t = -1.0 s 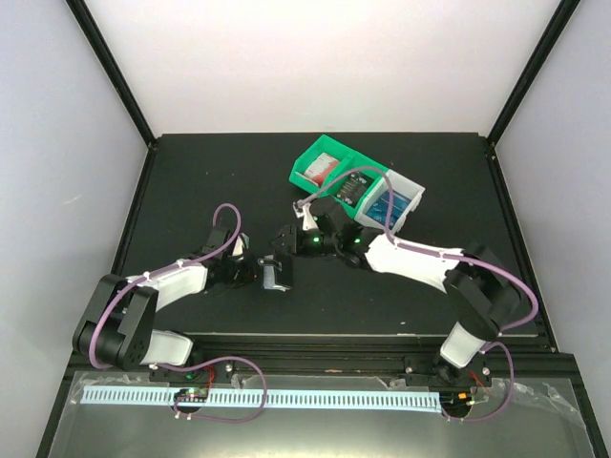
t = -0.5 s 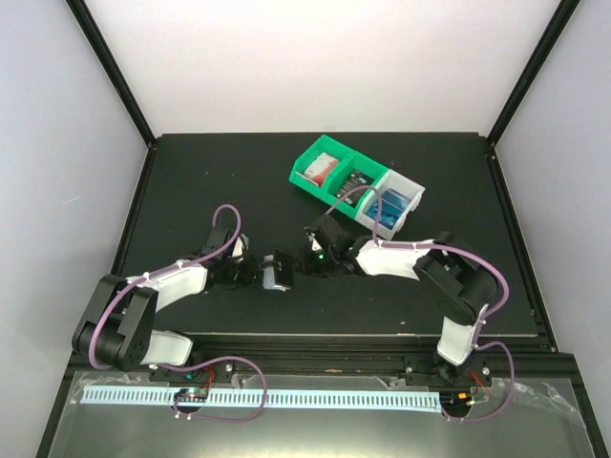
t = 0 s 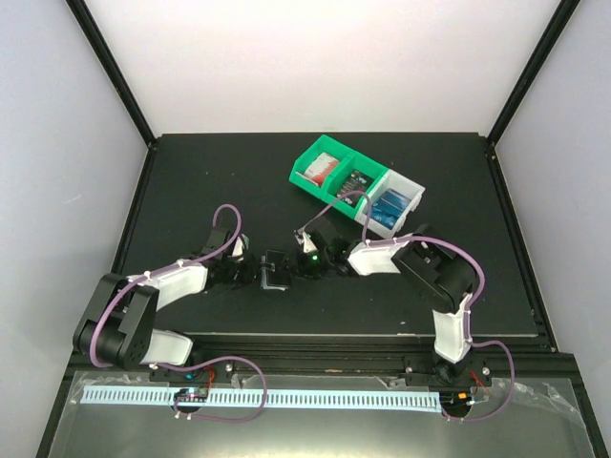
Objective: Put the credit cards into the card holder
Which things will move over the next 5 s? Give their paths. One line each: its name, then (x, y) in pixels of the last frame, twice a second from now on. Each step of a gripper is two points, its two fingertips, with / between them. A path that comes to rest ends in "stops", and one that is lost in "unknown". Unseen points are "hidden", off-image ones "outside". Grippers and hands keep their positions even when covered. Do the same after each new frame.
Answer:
black card holder wallet: (276, 270) (277, 270) (281, 268) (302, 258) (354, 263) (332, 280) (329, 281) (328, 280) (328, 280) (320, 280) (314, 283)
left gripper: (266, 263)/(265, 268) (267, 264)/(266, 269) (265, 266)/(263, 273) (253, 267)/(251, 276) (250, 247)/(248, 260) (242, 232)/(243, 248) (254, 238)/(255, 252) (286, 269)/(283, 276) (292, 271)/(289, 277) (298, 277)/(296, 284) (303, 277)/(301, 283)
right gripper: (284, 261)/(284, 271) (285, 262)/(285, 273) (287, 263)/(287, 273) (302, 255)/(305, 265) (333, 252)/(340, 263) (283, 265)/(290, 272) (304, 254)/(311, 270) (329, 258)/(336, 277) (329, 259)/(336, 278) (323, 261)/(330, 279) (320, 266)/(327, 280)

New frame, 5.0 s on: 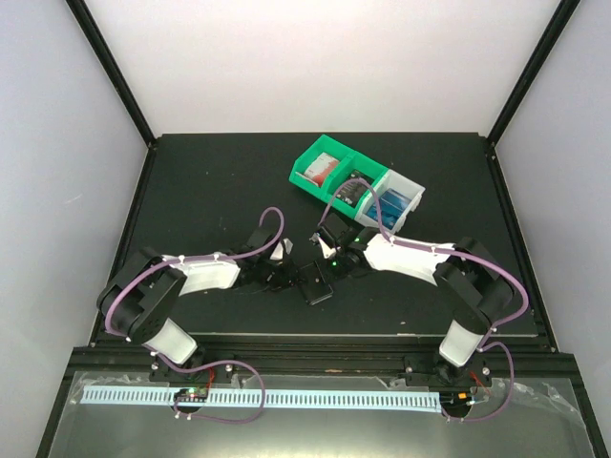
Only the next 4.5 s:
left gripper: (304, 277)/(301, 283) (305, 277)/(303, 283) (305, 277)/(303, 283) (306, 277)/(303, 283) (306, 277)/(304, 283) (301, 269)/(300, 278) (296, 261)/(296, 273) (279, 253)/(279, 270) (240, 245)/(241, 272) (202, 237)/(203, 274)
right gripper: (320, 266)/(327, 280) (319, 265)/(326, 280) (318, 266)/(325, 280) (317, 266)/(324, 280) (319, 268)/(325, 280) (316, 259)/(321, 272) (314, 249)/(318, 264) (332, 243)/(334, 262) (385, 245)/(384, 269) (439, 246)/(435, 276)

